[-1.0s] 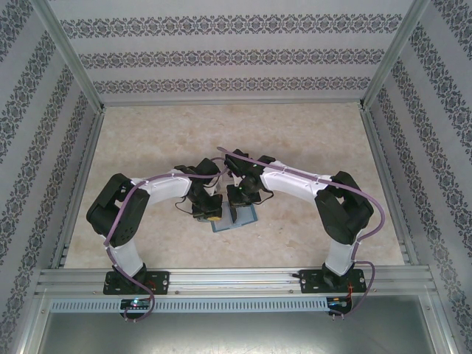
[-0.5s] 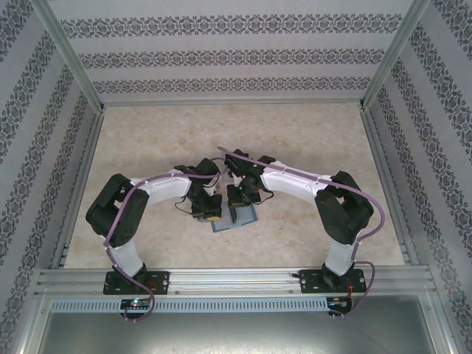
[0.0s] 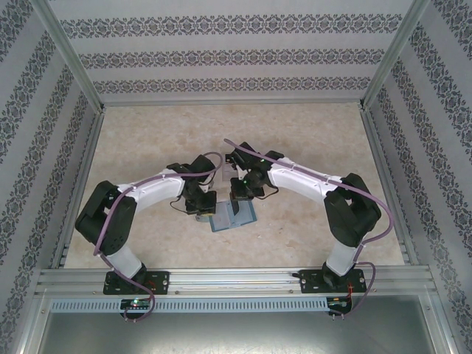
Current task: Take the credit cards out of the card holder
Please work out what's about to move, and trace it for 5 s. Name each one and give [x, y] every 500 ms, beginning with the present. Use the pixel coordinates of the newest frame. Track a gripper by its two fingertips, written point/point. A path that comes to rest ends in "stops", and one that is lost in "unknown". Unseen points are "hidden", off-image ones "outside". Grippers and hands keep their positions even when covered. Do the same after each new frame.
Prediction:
robot's left gripper: [211, 214]/[212, 213] [204, 212]/[205, 212] [199, 215]/[201, 214] [195, 212]/[197, 212] [194, 211]/[195, 211] [194, 212]/[195, 212] [186, 206]/[192, 204] [160, 191]/[185, 186] [127, 180]/[153, 175] [128, 173]/[154, 170] [137, 168]/[162, 167]
robot's right gripper: [237, 198]/[237, 198] [233, 184]/[233, 184] [237, 174]/[237, 174] [236, 153]/[236, 153] [237, 155]/[237, 154] [239, 157]/[238, 153] [244, 149]/[247, 137] [264, 159]/[279, 139] [296, 169]/[321, 164] [309, 160]/[335, 161] [309, 159]/[335, 161]

